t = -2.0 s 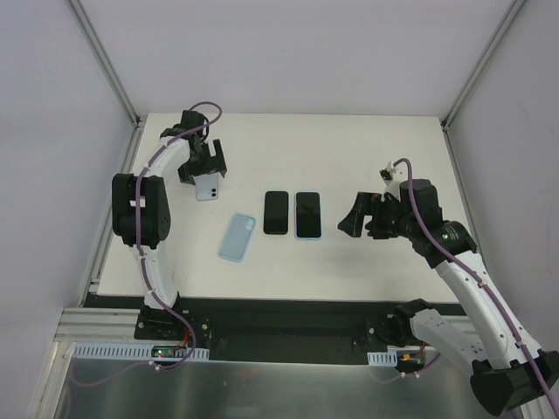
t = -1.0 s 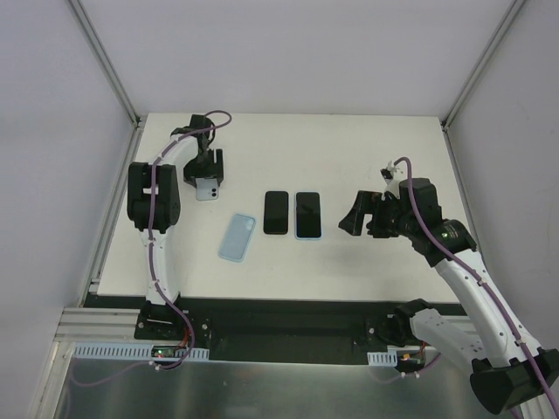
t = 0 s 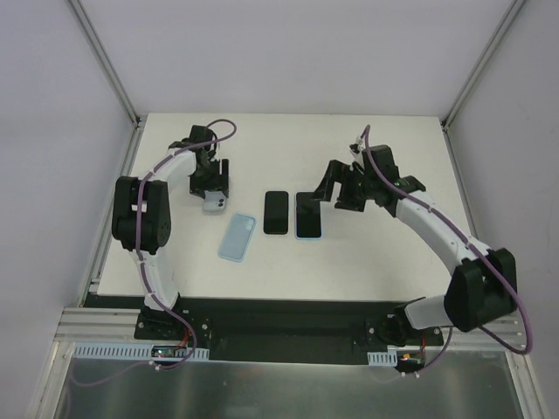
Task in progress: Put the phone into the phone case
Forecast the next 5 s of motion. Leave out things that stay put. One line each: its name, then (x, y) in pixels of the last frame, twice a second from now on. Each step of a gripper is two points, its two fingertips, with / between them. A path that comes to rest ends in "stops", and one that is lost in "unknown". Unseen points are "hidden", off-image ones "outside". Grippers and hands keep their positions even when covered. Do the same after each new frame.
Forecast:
light blue phone: (216, 192) (223, 199) (224, 203) (224, 208) (224, 211) (224, 210) (224, 210) (224, 210) (223, 203) (234, 210) (241, 216)
robot's left gripper: (208, 196)/(227, 195) (214, 202)/(233, 202) (214, 205)/(233, 205) (216, 213)/(235, 212) (214, 213)/(238, 211) (216, 206)/(240, 205) (216, 206)/(238, 206) (217, 206)/(237, 206) (216, 196)/(236, 197) (227, 203)/(246, 208) (236, 208)/(254, 214)
robot's right gripper: (311, 198)/(334, 205) (268, 183)/(285, 192) (259, 193)/(277, 202) (264, 189)/(282, 197) (268, 190)/(287, 197) (272, 191)/(291, 196) (273, 190)/(292, 196) (273, 189)/(293, 196) (270, 185)/(289, 193) (264, 184)/(278, 192) (256, 192)/(266, 198)

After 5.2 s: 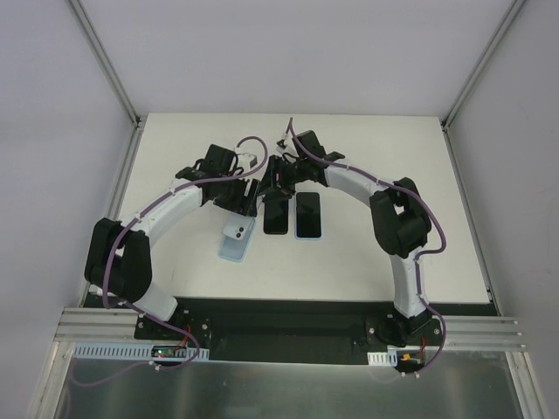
light blue phone: (242, 217) (242, 218) (246, 211) (255, 201) (247, 227) (240, 235) stops
robot's left gripper: (238, 207)/(256, 214) (236, 207)/(255, 214) (230, 198)/(256, 208) (182, 197)/(206, 182) (190, 216)/(206, 198) (204, 225)/(218, 211) (210, 230)/(222, 216) (218, 235)/(225, 227) (222, 240)/(224, 238) (216, 236)/(226, 228) (219, 210)/(228, 204)
robot's right gripper: (255, 196)/(263, 200) (256, 199)/(257, 199) (261, 190)/(261, 190) (271, 177)/(272, 177) (249, 228)/(249, 228) (239, 243)/(238, 243) (240, 257)/(240, 256) stops

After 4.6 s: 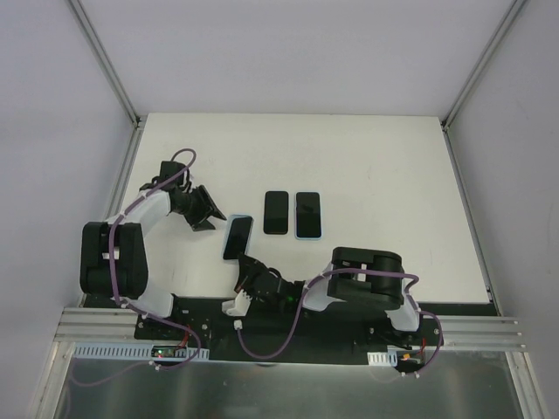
light blue phone: (238, 238) (236, 235) (236, 235) (238, 238) (238, 238) (239, 243) (241, 249) (243, 255) stops
light blue phone case: (238, 237) (236, 236) (236, 236) (236, 237) (236, 237) (237, 241) (239, 247) (241, 253) stops
robot's left gripper: (216, 226)/(225, 218) (221, 207)/(229, 200) (224, 211)/(233, 204) (224, 211)/(233, 204) (225, 212)/(235, 205) (230, 210)/(236, 206) (232, 227)/(234, 225) (223, 229)/(226, 227) (227, 229)/(229, 227) (232, 231)/(234, 230) (220, 229)/(228, 223)
robot's right gripper: (239, 256)/(239, 256) (239, 253)/(238, 253) (239, 254)/(231, 244) (247, 261)/(238, 243) (250, 268)/(244, 247) (252, 255)/(252, 255) (254, 273)/(254, 273) (257, 284)/(257, 284) (254, 285)/(254, 285) (243, 277)/(243, 277) (248, 269)/(248, 269)

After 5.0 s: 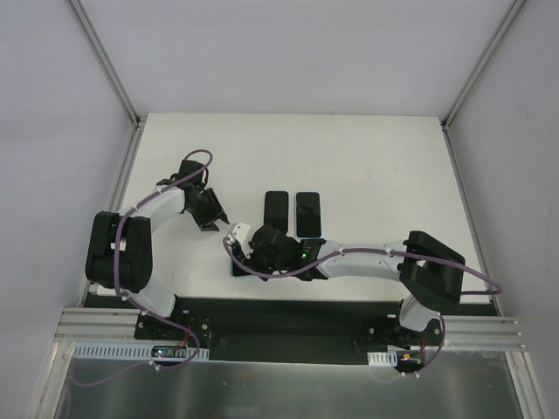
robot's left gripper: (219, 229)/(228, 223) (225, 251)/(226, 250) (228, 258)/(229, 258) (230, 260)/(230, 259) (230, 261)/(230, 260) (229, 262)/(230, 262) (230, 263)/(231, 263) (222, 249)/(235, 240) (226, 240)/(237, 234) (232, 244)/(238, 241) (231, 241)/(233, 240)
robot's right gripper: (248, 269)/(248, 269) (263, 263)/(263, 263) (261, 264)/(261, 264) (254, 261)/(254, 261) (261, 255)/(261, 255) (266, 263)/(266, 263) (260, 261)/(260, 261) (277, 252)/(283, 250) (251, 257)/(273, 249) (252, 258)/(271, 252) (246, 255)/(266, 252)

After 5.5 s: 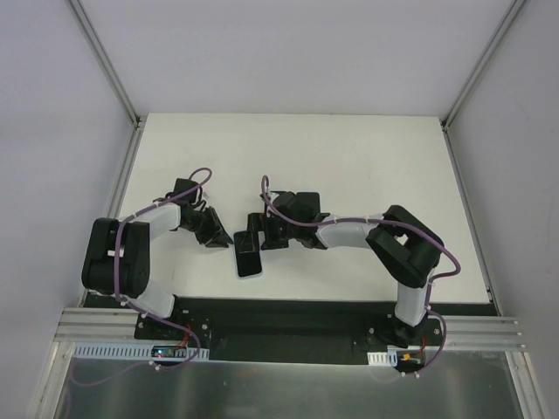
light blue phone: (247, 253) (247, 253) (248, 253) (249, 254) (251, 255) (253, 256) (257, 252) (266, 233) (263, 225) (265, 222) (266, 220)
light blue phone case: (248, 254) (248, 254) (248, 254) (250, 255) (252, 255) (255, 257) (259, 253) (267, 234) (264, 226) (265, 223) (266, 221)
robot's left gripper: (229, 244)/(232, 241) (231, 242)/(237, 237) (236, 244)/(238, 243) (237, 244)/(239, 243) (240, 246)/(241, 244) (241, 248)/(242, 246) (237, 251)/(246, 242) (245, 228)/(252, 221) (258, 226)/(259, 225) (260, 224)/(260, 222) (261, 219)/(262, 217)
robot's right gripper: (241, 250)/(261, 248) (241, 250)/(262, 248) (239, 251)/(260, 249) (242, 240)/(258, 247) (246, 243)/(258, 249) (256, 250)/(257, 250) (261, 247)/(262, 248) (270, 228)/(271, 228) (266, 220)/(266, 221) (271, 229)/(272, 234) (272, 240)/(272, 245)

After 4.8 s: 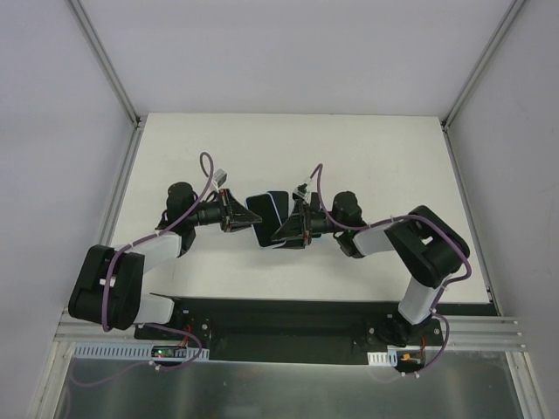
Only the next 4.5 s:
light blue phone: (266, 220) (266, 221) (266, 221) (265, 226) (263, 229) (260, 229) (256, 227) stops
light blue phone case: (266, 221) (266, 222) (266, 222) (265, 227) (263, 230) (260, 230) (256, 228) stops
robot's left gripper: (261, 219)/(261, 218) (262, 220)/(262, 218) (261, 222)/(262, 221) (260, 227)/(261, 225) (259, 231)/(260, 230) (256, 239)/(259, 232) (254, 242)/(254, 241) (254, 244)/(254, 243) (251, 241)/(255, 235) (254, 231)/(255, 230)
robot's right gripper: (271, 238)/(272, 244) (273, 242)/(273, 244) (270, 240)/(271, 244) (269, 243)/(270, 250) (269, 252)/(270, 255) (266, 252)/(266, 253) (260, 249)/(261, 252) stops

